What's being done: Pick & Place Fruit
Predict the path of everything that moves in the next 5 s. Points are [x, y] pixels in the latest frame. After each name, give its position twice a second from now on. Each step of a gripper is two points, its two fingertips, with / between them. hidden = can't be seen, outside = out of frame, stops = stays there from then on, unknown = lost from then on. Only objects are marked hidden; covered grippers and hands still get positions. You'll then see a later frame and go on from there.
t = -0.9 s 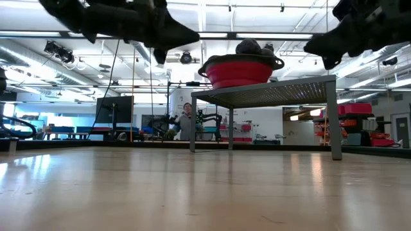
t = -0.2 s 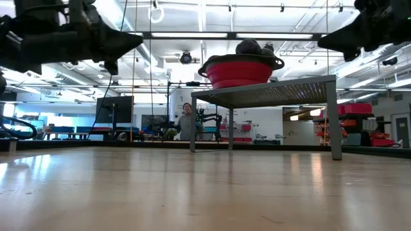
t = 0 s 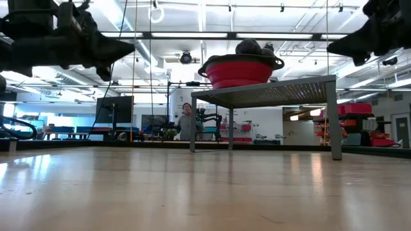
robot's left gripper: [135, 45]/[135, 45] [122, 37]/[122, 37] [114, 41]/[114, 41] [112, 46]/[112, 46] [114, 52]/[114, 51] stops
robot's right gripper: [327, 48]/[326, 50] [325, 54]/[323, 56] [331, 46]/[328, 48] [329, 52]/[326, 54] [326, 56]/[323, 58] stops

